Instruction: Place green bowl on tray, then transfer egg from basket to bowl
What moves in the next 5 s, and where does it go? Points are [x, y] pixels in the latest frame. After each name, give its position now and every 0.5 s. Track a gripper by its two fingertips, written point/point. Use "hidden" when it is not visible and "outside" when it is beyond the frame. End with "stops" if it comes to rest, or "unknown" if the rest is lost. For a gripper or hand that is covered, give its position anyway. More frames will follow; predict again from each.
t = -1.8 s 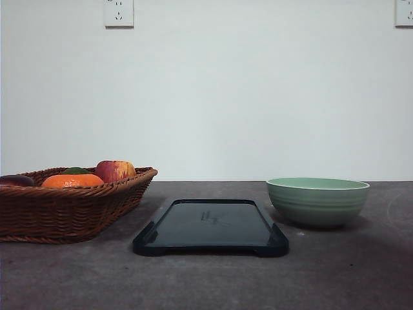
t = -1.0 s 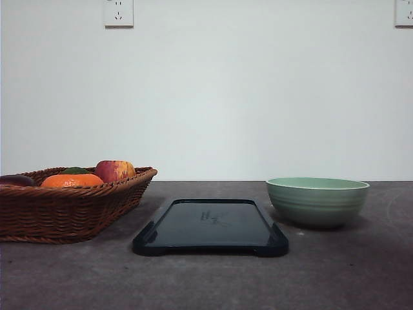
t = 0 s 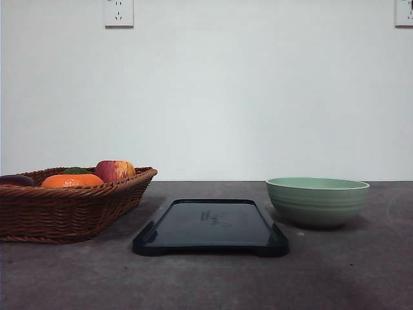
green bowl: [318, 202] [318, 202] [318, 202] [318, 202] [318, 202] [318, 197] [306, 182] [265, 163] [225, 145] [215, 173] [209, 193]
robot's right gripper: [411, 7]/[411, 8] [397, 70]/[398, 70] [384, 75]/[412, 88] [371, 95]/[400, 105] [351, 153]/[378, 161] [352, 199]/[356, 200] [355, 163]/[355, 163] [304, 91]/[304, 91] [257, 142]/[257, 142] [244, 175]/[244, 175] [239, 192]/[244, 193]

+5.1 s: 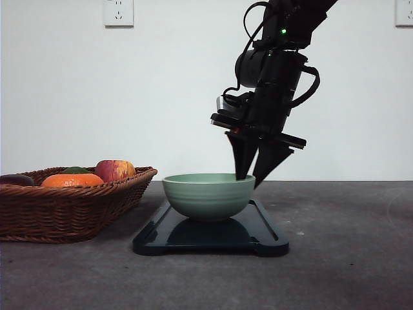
brown egg: hidden hidden hidden hidden hidden hidden hidden hidden hidden [54, 183] [77, 144]
robot's left gripper: outside outside outside outside [4, 98]/[30, 86] [51, 120]/[72, 116] [64, 163]/[84, 160] [54, 188]/[78, 188] [54, 203]/[77, 203] [58, 204]/[69, 204] [70, 172]/[80, 172]
robot's right gripper: [233, 191]/[248, 194] [239, 149]/[255, 152] [251, 118]/[266, 122] [317, 128]/[335, 132] [347, 108]/[365, 113] [347, 108]/[365, 113] [344, 104]/[362, 109] stops

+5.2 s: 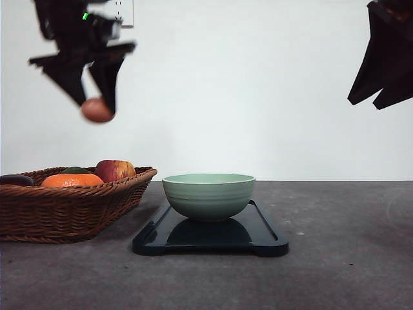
brown egg: [97, 110] [164, 76] [206, 92] [208, 166] hidden hidden hidden hidden hidden hidden hidden
robot's left gripper: [103, 113]/[112, 112] [181, 74]/[191, 72] [213, 106]/[223, 104] [211, 185]/[221, 185] [213, 204]/[224, 204] [212, 205]/[223, 206] [207, 206]/[225, 207] [211, 190]/[229, 190] [202, 92]/[220, 87] [159, 65]/[177, 57] [29, 95]/[51, 87]

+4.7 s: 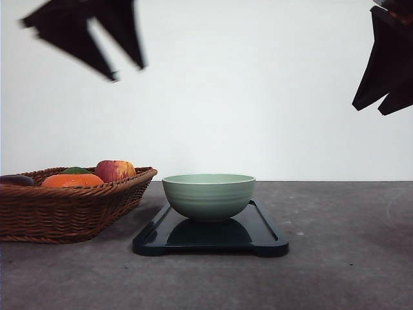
robot's left gripper: [114, 83]/[133, 76] outside/[10, 52] outside outside outside outside stops
robot's right gripper: [351, 111]/[370, 115] [350, 110]/[369, 115] [357, 112]/[358, 113] [352, 106]/[353, 106] [352, 106]/[353, 106] [352, 106]/[353, 106] [352, 105]/[353, 106] outside outside stops

